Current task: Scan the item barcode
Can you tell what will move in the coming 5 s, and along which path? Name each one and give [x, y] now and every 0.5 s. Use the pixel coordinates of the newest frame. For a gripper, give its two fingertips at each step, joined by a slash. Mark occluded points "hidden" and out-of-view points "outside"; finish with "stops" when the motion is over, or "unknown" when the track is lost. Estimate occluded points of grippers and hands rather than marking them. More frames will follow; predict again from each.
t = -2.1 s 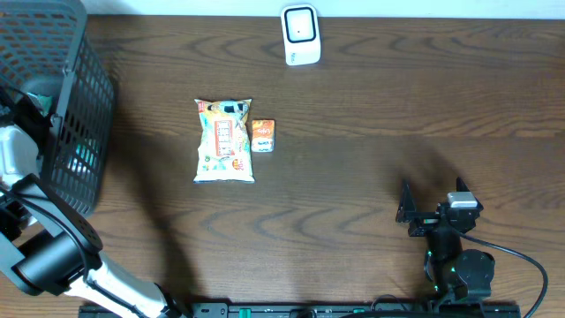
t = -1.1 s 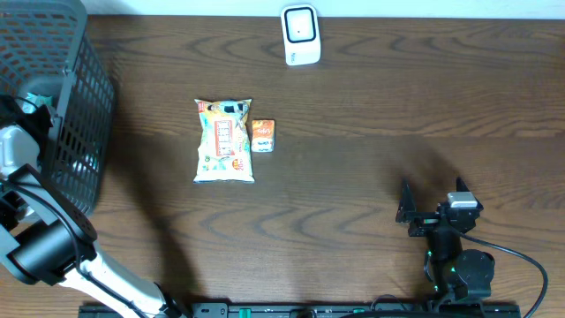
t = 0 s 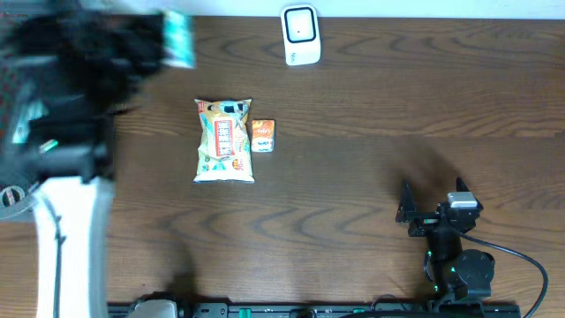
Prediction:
small teal tissue pack: [178, 40] [232, 85] [285, 131] stops
robot's left gripper: [185, 24]/[188, 22] [282, 83]/[285, 83] [283, 116]/[289, 115] [267, 103]/[286, 99] [96, 7]/outside outside outside/[20, 159] outside/[26, 186] [9, 194]/[11, 193] outside/[11, 181] outside/[10, 172]

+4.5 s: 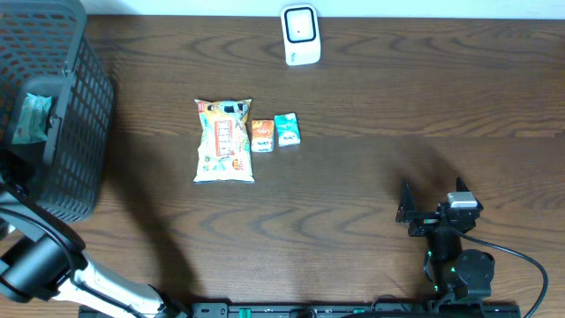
robot's left gripper: outside/[11, 181] outside/[10, 172] outside/[22, 181] [13, 182]/[40, 159] [23, 161]/[48, 138] outside/[27, 142] outside/[26, 153] [7, 175]/[31, 158] [11, 177]/[33, 161] outside [194, 60]/[217, 56]

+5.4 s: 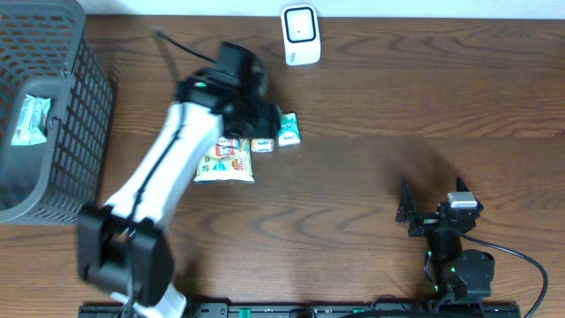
light teal wipes pouch: [32, 120] [32, 120] [32, 120] [32, 120] [32, 120] [32, 120] [32, 121] [32, 122] [21, 83] [6, 35] [138, 44]
robot's left gripper: [257, 132]/[281, 133] [269, 164]/[291, 167] [259, 156]/[289, 159] [205, 45]/[242, 45] outside/[6, 8] outside/[14, 94] [8, 118]/[43, 115] [10, 122]/[36, 119] [19, 124]/[21, 123] outside [168, 32]/[170, 31]

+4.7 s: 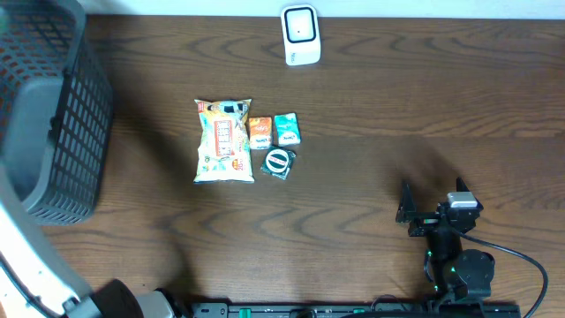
small teal tissue pack: [287, 129] [287, 129] [287, 129] [287, 129] hidden [287, 129] hidden hidden hidden hidden [251, 125]
dark packet with round white label: [278, 163] [278, 163] [278, 163] [278, 163] [278, 163] [278, 163] [270, 163] [256, 163] [250, 163] stops
light teal wipes pouch: [2, 19] [206, 56] [297, 115] [318, 138] [324, 146] [322, 147] [304, 144] [284, 140] [278, 139] stops
yellow snack bag: [223, 140] [223, 140] [223, 140] [223, 140] [223, 140] [223, 140] [217, 140] [202, 142] [195, 144] stops
small orange tissue pack: [260, 133] [260, 133] [260, 133] hidden [260, 133] [260, 133] [251, 132] hidden hidden hidden [229, 132]
robot's left gripper: outside [217, 64]/[220, 63] [306, 122]/[308, 121] [313, 130]/[325, 128] [329, 122]/[340, 121] [340, 132]/[344, 131] [313, 141]/[315, 141] [284, 133]/[286, 133] [257, 105]/[302, 106] [196, 150]/[248, 148] [129, 157]/[178, 136]

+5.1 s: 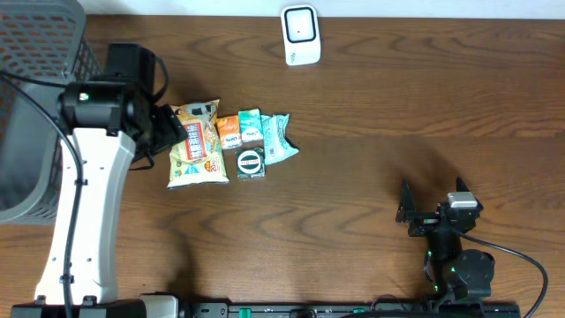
light teal wipes pouch: [278, 139] [278, 139] [278, 139] [278, 139] [278, 139] [278, 139] [278, 139] [287, 137] [308, 132] [330, 127] hidden
robot's right gripper: [405, 181]/[454, 178] [405, 181]/[454, 178] [378, 192]/[408, 183] [399, 205]/[423, 172] [385, 116]/[424, 98] [284, 94]/[324, 79] [263, 125]/[296, 114] [268, 136]/[290, 133] [275, 139]/[278, 138] [331, 122]/[332, 122] [359, 138]/[359, 138]

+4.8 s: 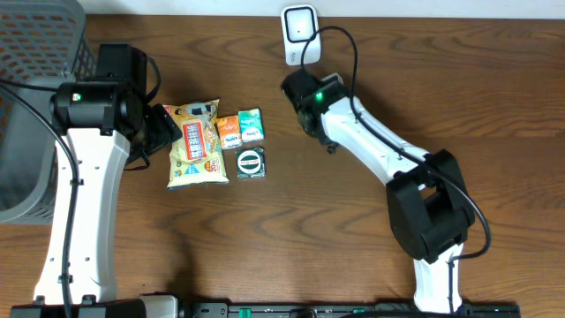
robot's right gripper: [354, 124]/[354, 124] [345, 150]/[357, 145] [326, 142]/[326, 142] [326, 141]/[362, 132] [342, 152]/[366, 153] [348, 160]/[348, 160] [359, 143]/[359, 143] [359, 162]/[364, 159] [330, 173]/[349, 162] [311, 147]/[337, 140] [302, 150]/[341, 137]

